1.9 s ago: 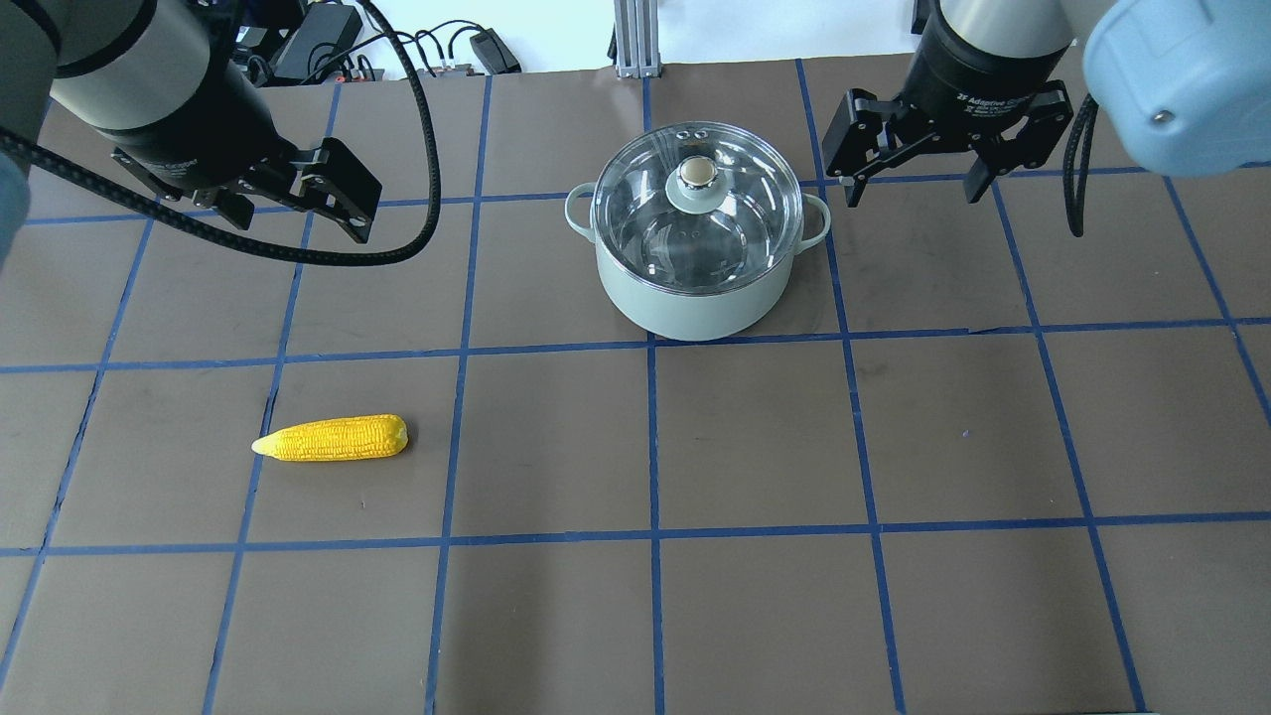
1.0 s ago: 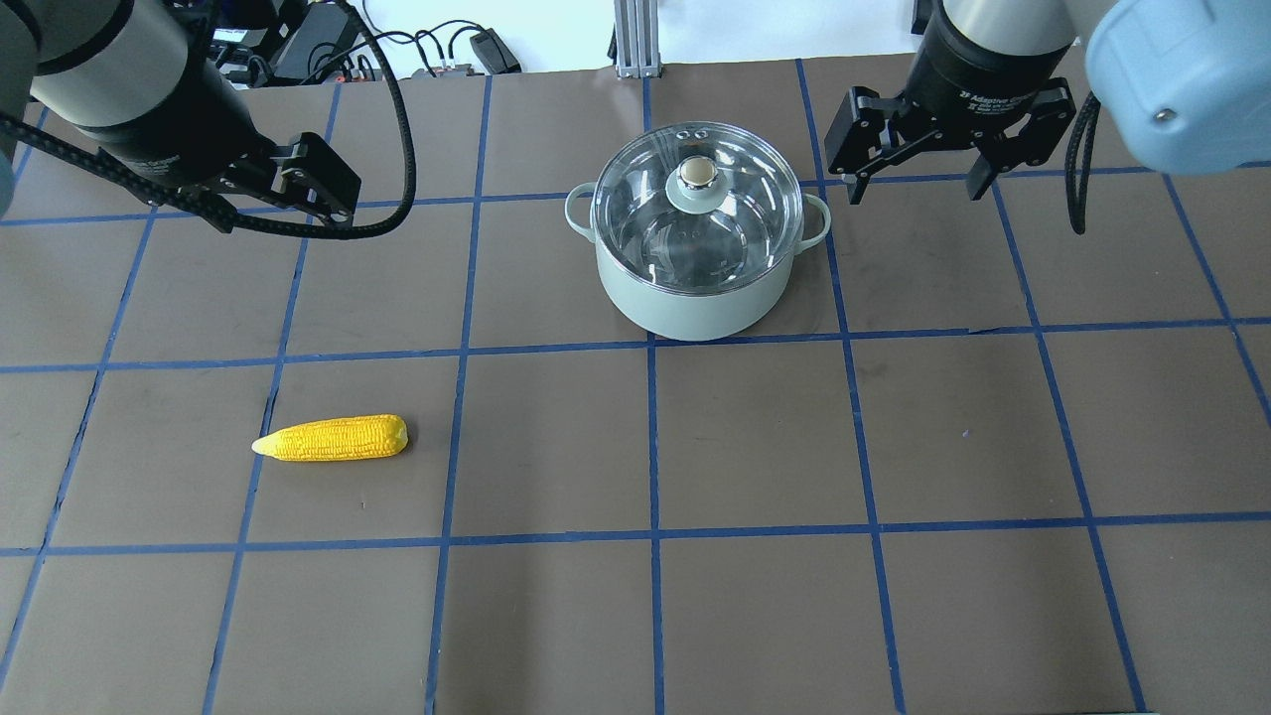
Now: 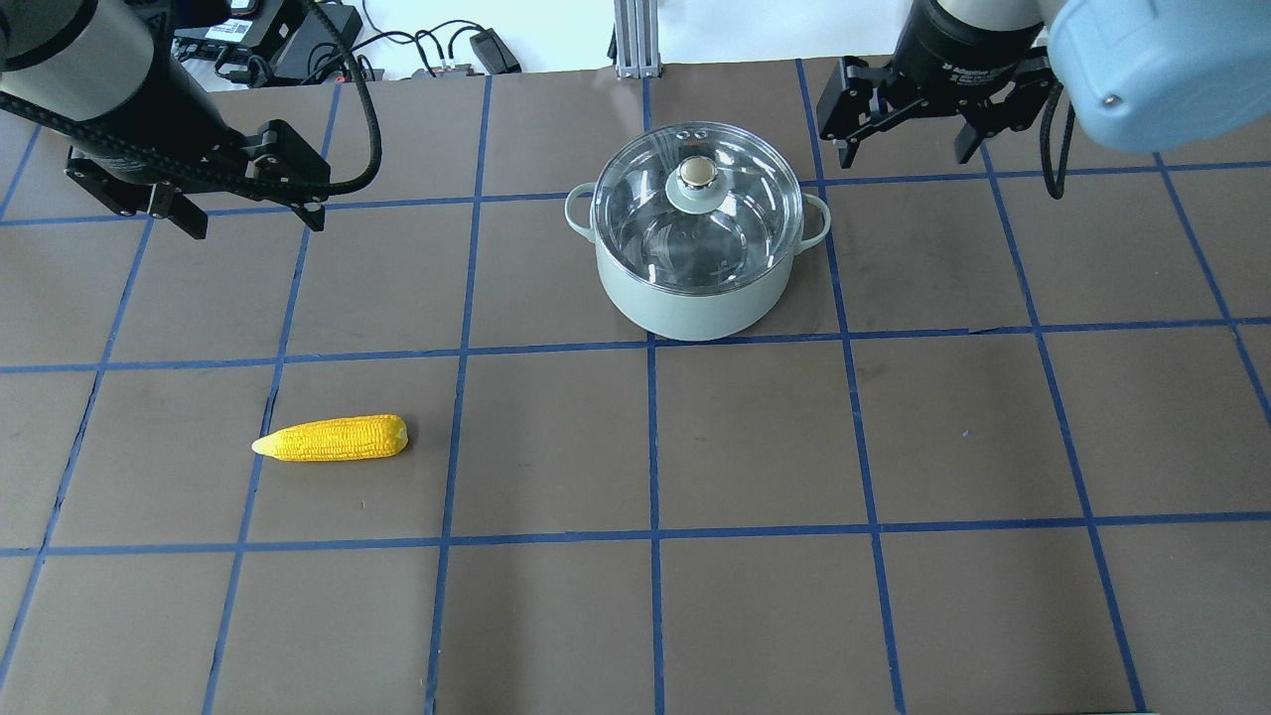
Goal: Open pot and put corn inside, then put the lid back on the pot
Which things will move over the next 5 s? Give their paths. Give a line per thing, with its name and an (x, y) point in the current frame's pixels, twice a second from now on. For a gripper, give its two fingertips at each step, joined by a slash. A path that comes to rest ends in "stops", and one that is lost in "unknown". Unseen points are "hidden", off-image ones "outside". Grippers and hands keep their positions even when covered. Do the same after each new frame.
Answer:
glass pot lid with knob: (697, 207) (697, 207) (697, 207) (697, 207) (696, 206) (693, 203) (698, 192) (731, 189) (780, 219) (813, 237) (907, 245)
robot's left gripper: (209, 229)/(317, 221) (210, 230)/(317, 222) (208, 236)/(316, 221) (212, 254)/(318, 233) (208, 290)/(308, 251) (209, 345)/(294, 281) (223, 356)/(287, 281) (261, 390)/(298, 311) (286, 419)/(305, 343) (299, 434)/(308, 362) (316, 452)/(322, 383)
robot's right gripper: (846, 149)/(951, 147) (714, 111)/(803, 115) (655, 148)/(734, 153) (659, 171)/(733, 175) (668, 175)/(727, 179) (678, 175)/(719, 178) (681, 157)/(724, 160) (708, 140)/(758, 141) (760, 185)/(815, 187) (790, 192)/(847, 194) (885, 201)/(944, 202)

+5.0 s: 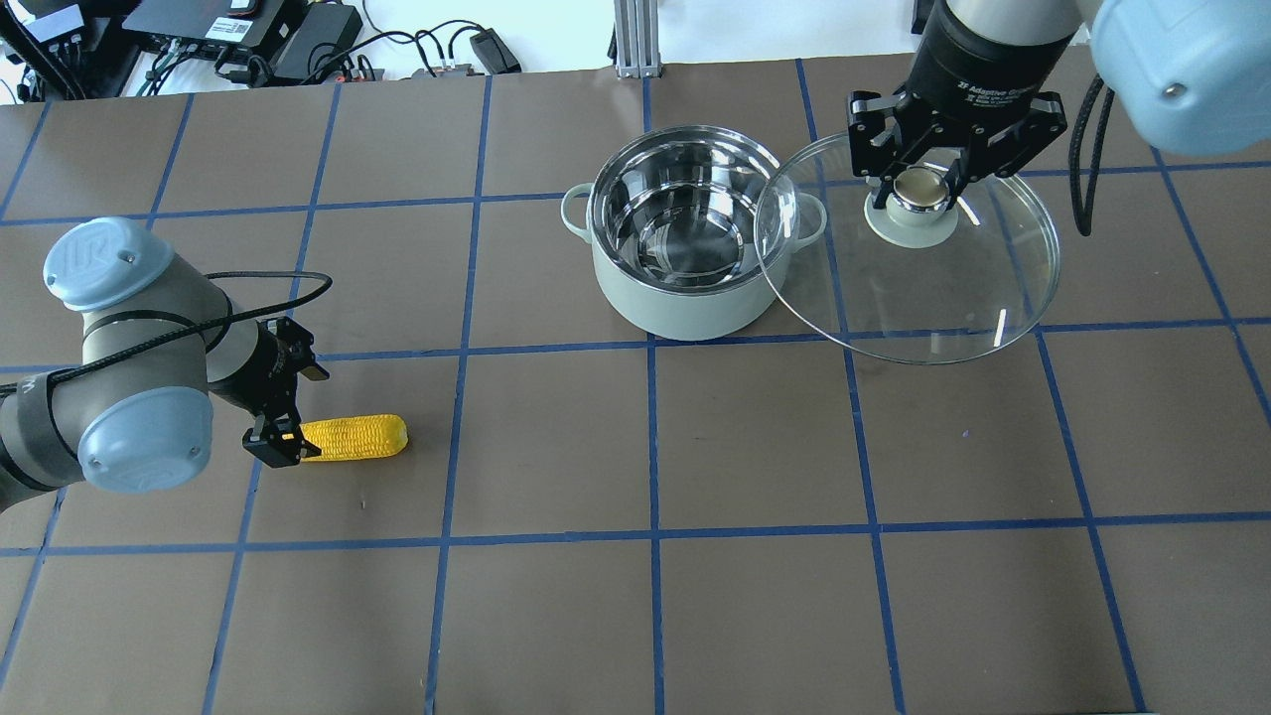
yellow corn cob: (332, 439) (332, 439) (329, 438) (327, 436) (320, 424) (281, 342) (289, 255) (413, 174) (577, 145) (636, 141) (661, 149)
robot's left gripper: (314, 449)/(320, 379) (330, 478)/(338, 411) (333, 484)/(343, 419) (341, 463)/(345, 430) (332, 443)/(335, 421) (290, 373)/(290, 350) (326, 221)/(323, 196) (472, 154)/(467, 128) (605, 172)/(600, 147) (645, 140)/(641, 115) (673, 164)/(670, 141)

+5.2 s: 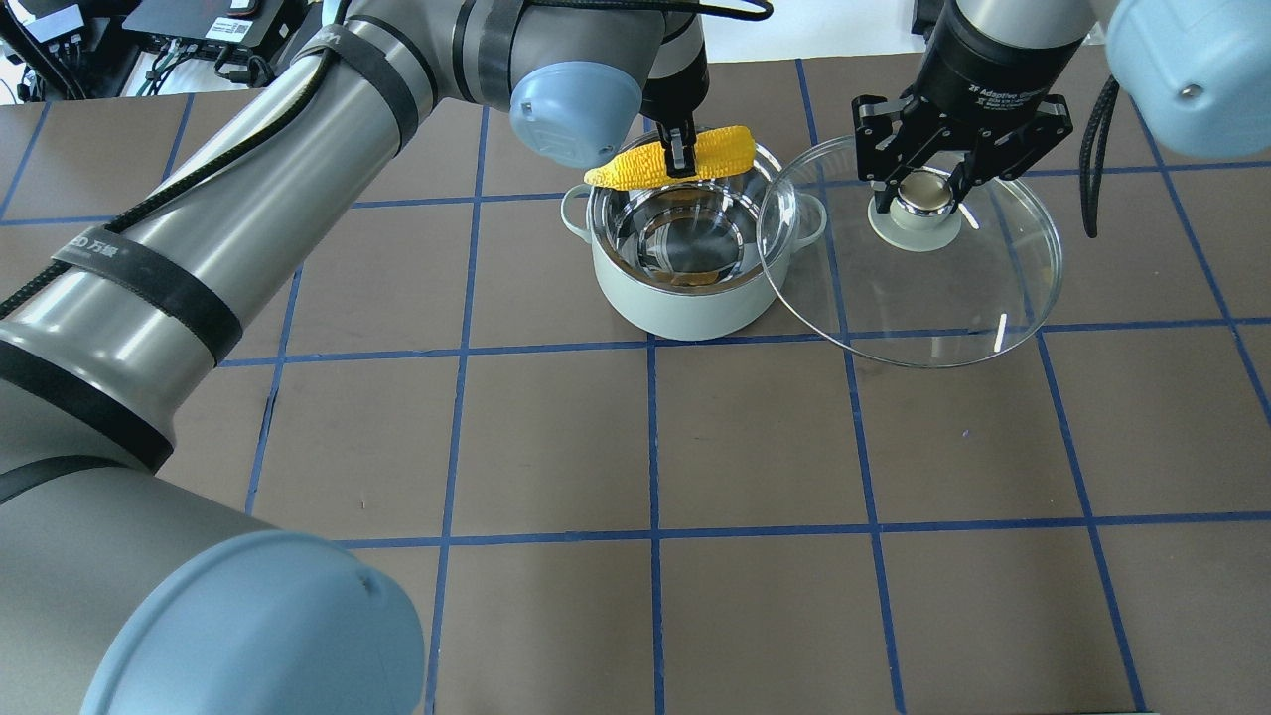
yellow corn cob: (673, 159) (679, 169) (682, 184) (682, 202) (686, 228) (697, 240) stops
glass pot lid with knob: (908, 250) (908, 248) (908, 248) (908, 248) (908, 247) (887, 233) (837, 202) (787, 171) (711, 179) (696, 197) (695, 203)
robot's left gripper: (684, 171)/(681, 147) (689, 181)/(687, 158) (691, 194)/(689, 172) (692, 206)/(689, 184) (687, 215)/(681, 168) (692, 193)/(685, 121) (627, 182)/(621, 109) (404, 187)/(399, 115) (283, 204)/(310, 123) (263, 196)/(314, 117) (254, 173)/(336, 115)
robot's right gripper: (887, 204)/(946, 205) (886, 203)/(945, 204) (886, 203)/(945, 203) (886, 202)/(945, 203) (885, 203)/(944, 203) (885, 201)/(943, 201) (883, 178)/(941, 178) (801, 118)/(854, 119) (685, 141)/(731, 143) (684, 169)/(727, 171) (683, 174)/(725, 178)

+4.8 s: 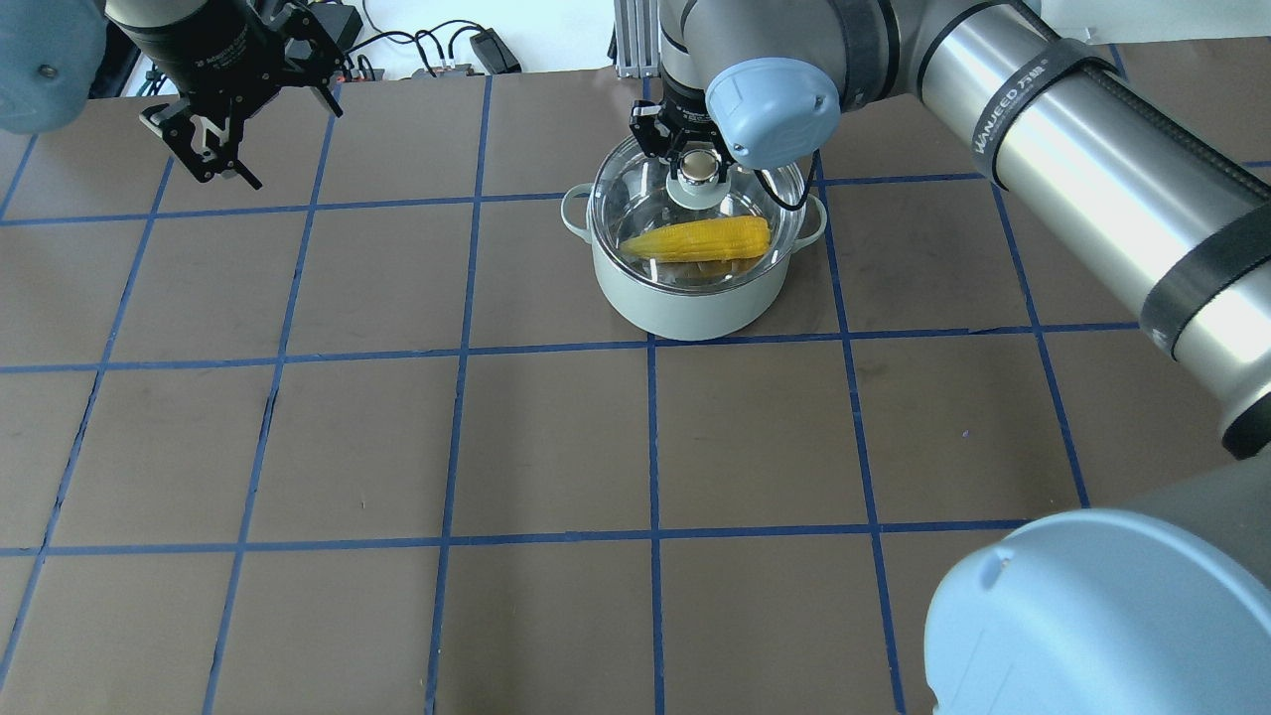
robot's left gripper: (256, 179)/(329, 113) (259, 180)/(350, 135) (266, 218)/(363, 177) (281, 216)/(383, 190) (276, 212)/(378, 211) (268, 218)/(371, 220) (265, 220)/(369, 221) (266, 228)/(370, 229) (266, 236)/(370, 237) stops

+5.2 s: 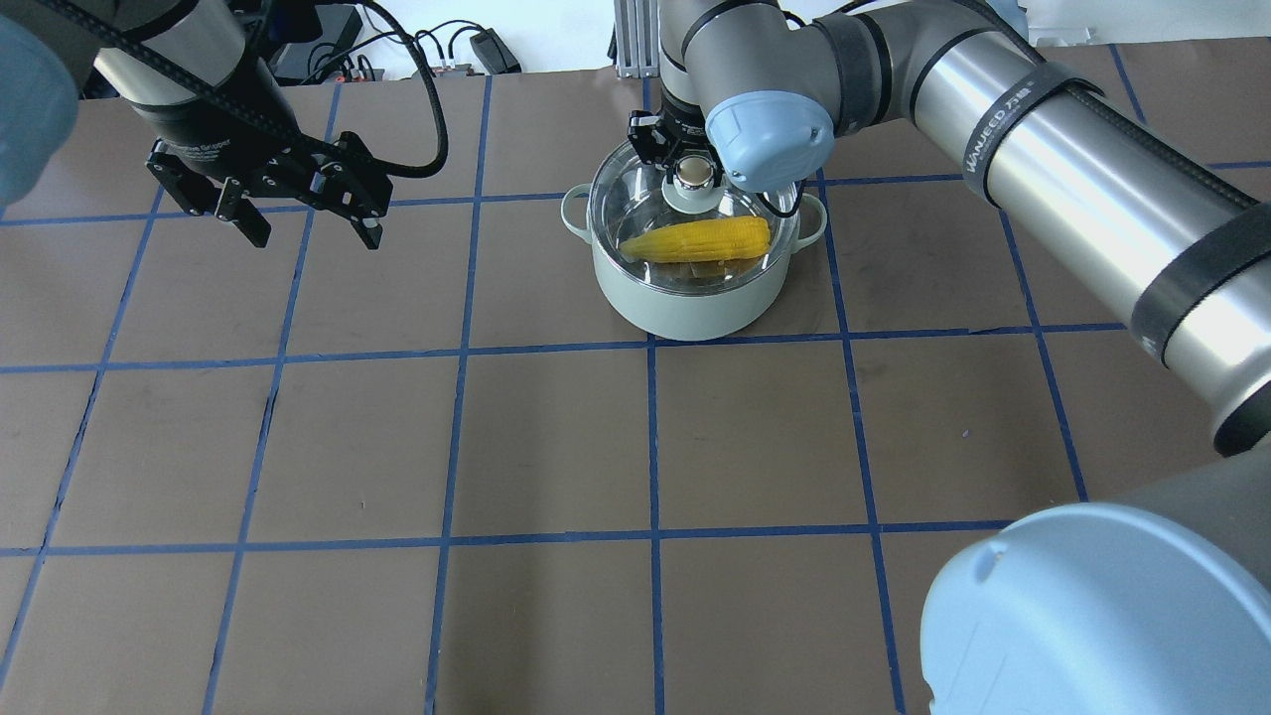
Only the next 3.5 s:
robot's right gripper: (679, 177)/(719, 179) (679, 183)/(720, 185) (668, 181)/(730, 185) (668, 175)/(747, 179) (756, 202)/(848, 206) (850, 203)/(957, 210) (868, 220)/(981, 225) (870, 224)/(982, 225)

